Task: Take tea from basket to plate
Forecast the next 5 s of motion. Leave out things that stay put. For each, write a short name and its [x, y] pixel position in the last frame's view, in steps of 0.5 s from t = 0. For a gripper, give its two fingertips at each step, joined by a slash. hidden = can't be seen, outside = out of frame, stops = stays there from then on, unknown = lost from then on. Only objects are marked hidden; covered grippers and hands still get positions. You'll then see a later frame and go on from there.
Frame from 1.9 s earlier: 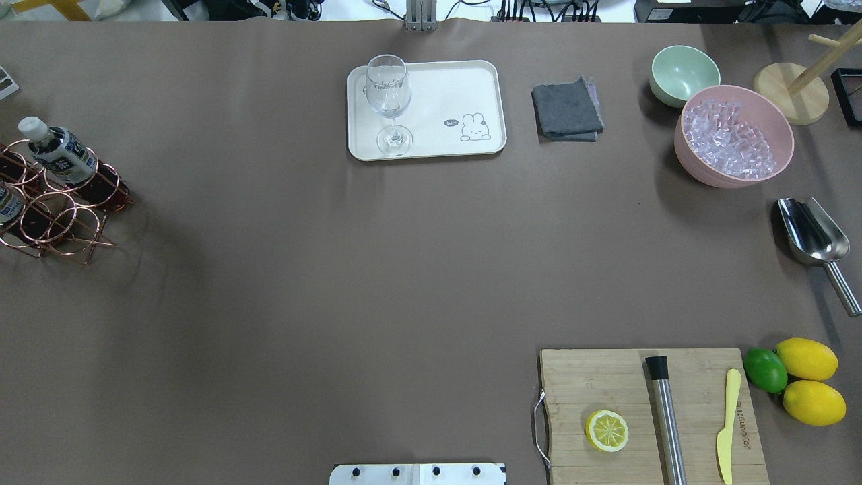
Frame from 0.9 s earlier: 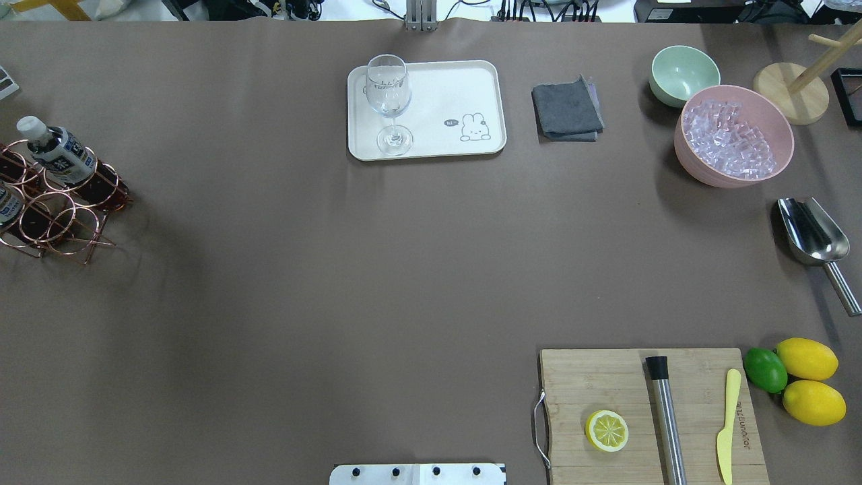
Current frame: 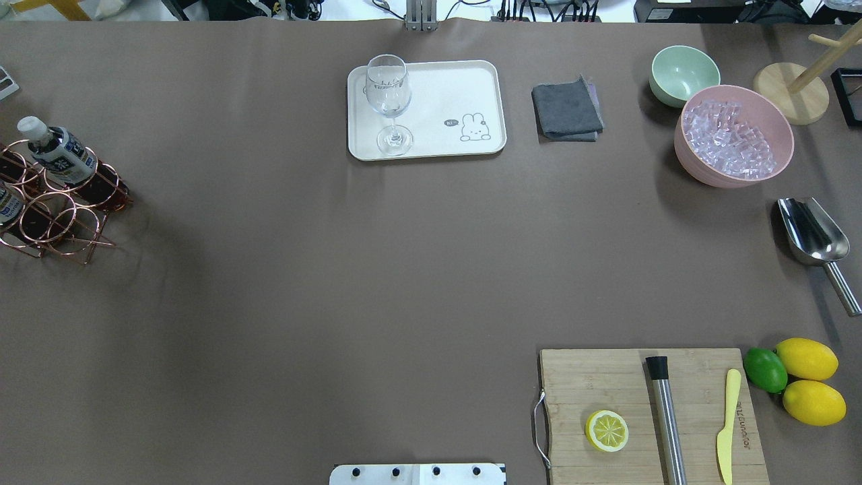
copper wire basket: [43, 199] [29, 211] [32, 190] [51, 174] [70, 158] [114, 155] [196, 172] [278, 188] [340, 189] [377, 224] [412, 232]
tea bottle with white cap: [75, 166] [59, 173] [60, 148] [90, 131] [121, 115] [172, 112] [255, 128] [337, 145] [396, 145] [433, 186] [464, 190]
tea bottle with white cap: [13, 212] [5, 230] [7, 207] [31, 188] [56, 170] [104, 166] [189, 183] [274, 200] [337, 204] [374, 241] [410, 251]
tea bottle with white cap: [5, 166] hidden [1, 165] [6, 142] [10, 119] [48, 114] [133, 136] [217, 158] [281, 160] [315, 195] [346, 202]
robot's left gripper: outside outside outside outside outside [25, 51]/[24, 65] [119, 53]/[116, 68] [212, 75]/[212, 90] [292, 89]/[292, 105] [349, 125]/[351, 141] [388, 158]/[391, 175]

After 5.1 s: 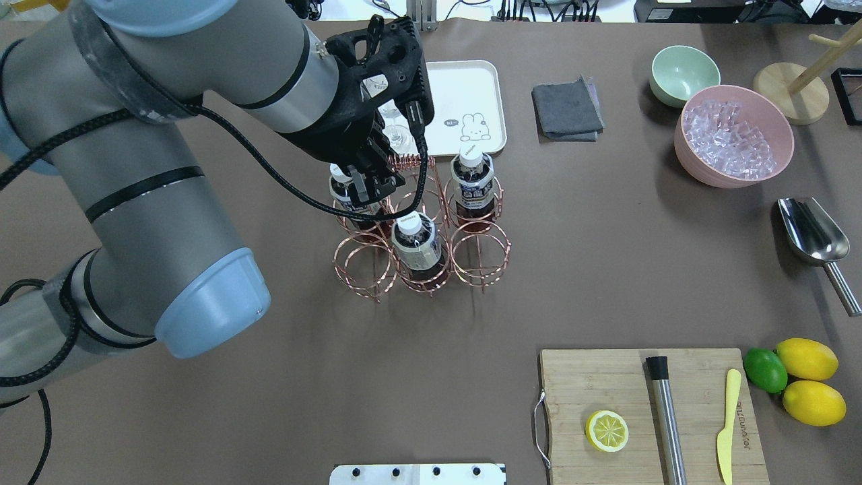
copper wire basket: [422, 232] [423, 243] [424, 254] [426, 265] [428, 265] [429, 265] [433, 267] stops
tea bottle with white cap: [473, 187] [476, 200] [479, 213] [482, 225] [482, 223] [482, 222] [488, 224] stops
tea bottle with white cap: [420, 251] [421, 262] [421, 273] [422, 284] [425, 284] [427, 284] [433, 284] stops
tea bottle with white cap: [356, 201] [358, 211] [361, 221] [364, 230] [365, 230] [365, 230] [372, 232] stops
robot's left gripper: [395, 166]/[397, 183] [400, 177]/[402, 193] [400, 184]/[403, 200] [404, 195]/[406, 212] [406, 201]/[408, 217] [409, 204]/[412, 220] [423, 203]/[426, 219] [436, 199]/[440, 215] [436, 199]/[441, 215] [436, 202]/[440, 218] [437, 207]/[441, 223]
robot's right gripper: outside outside [855, 147]/outside [748, 112]/[766, 68] [642, 120]/[667, 75] [599, 120]/[628, 84] [570, 131]/[598, 102] [535, 145]/[565, 116] [511, 147]/[544, 116] [490, 164]/[525, 130] [473, 183]/[509, 148]

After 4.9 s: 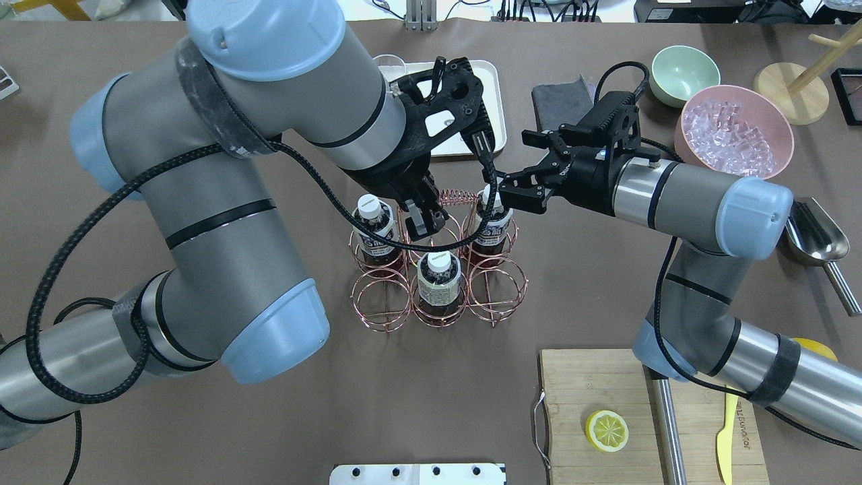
robot's right gripper: [477, 178]/[513, 143] [465, 194]/[502, 159] [465, 206]/[501, 171] [473, 208]/[506, 175] [475, 205]/[506, 175] [473, 210]/[502, 181] [474, 206]/[491, 190] [477, 206]/[495, 189] [478, 205]/[493, 191] [480, 204]/[494, 190] [489, 203]/[505, 187]

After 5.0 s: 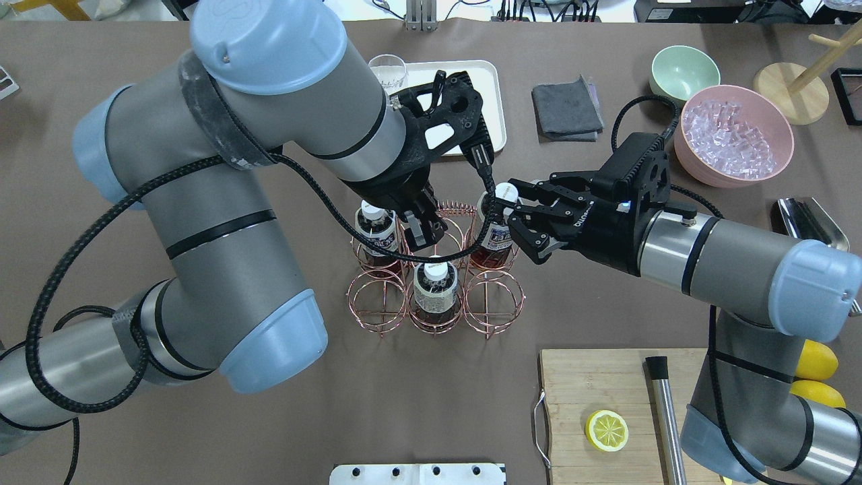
copper wire basket: [435, 272] [435, 272] [435, 270] [433, 251] [400, 210] [383, 186] [364, 183] [297, 169] [230, 156] [188, 147] [118, 188]
tea bottle with white cap: [497, 226] [501, 226] [519, 207] [575, 136] [536, 103] [507, 80] [493, 73] [478, 70] [462, 67] stops
tea bottle with white cap: [435, 292] [435, 292] [435, 290] [434, 270] [403, 230] [385, 205] [364, 199] [295, 184] [226, 170] [181, 161] [96, 196]
tea bottle with white cap: [379, 236] [379, 236] [377, 235] [367, 228] [333, 191] [312, 172] [289, 172] [216, 155] [143, 138] [95, 130] [30, 180]
robot's left gripper: [434, 214]/[438, 229] [432, 214]/[436, 230] [429, 213]/[433, 228] [396, 176]/[401, 191] [370, 144]/[376, 158] [339, 106]/[346, 120] [296, 66]/[302, 81] [219, 58]/[224, 73] [132, 55]/[137, 70] outside outside
robot's right gripper: [489, 203]/[505, 187] [501, 200]/[517, 183] [540, 154]/[556, 136] [577, 97]/[593, 80] [522, 55]/[538, 41] [490, 33]/[507, 21] [465, 15]/[482, 5] [452, 5]/outside [444, 17]/[461, 8] [445, 30]/[462, 21] [447, 39]/[464, 31]

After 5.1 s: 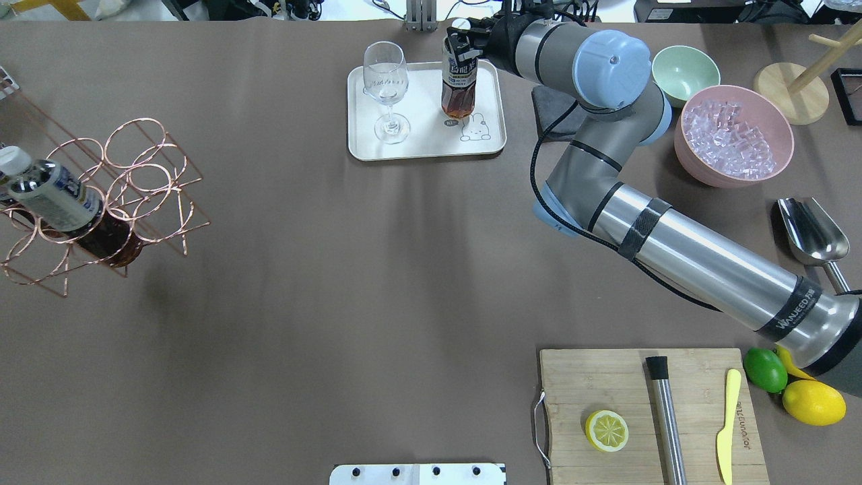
copper wire basket: [97, 202] [38, 212] [31, 191] [29, 167] [26, 151] [23, 166] [25, 171] [39, 156] stops
tea bottle with white cap: [70, 207] [9, 237] [3, 215] [2, 187] [1, 170] [1, 191] [4, 197] [13, 172] [16, 164] stops
robot's right gripper: [448, 41]/[464, 32] [449, 43]/[466, 35] [440, 48]/[477, 30] [443, 34]/[488, 12] [513, 36]/[560, 13] [599, 69]/[645, 47] [718, 111]/[766, 95] [858, 147]/outside outside outside outside

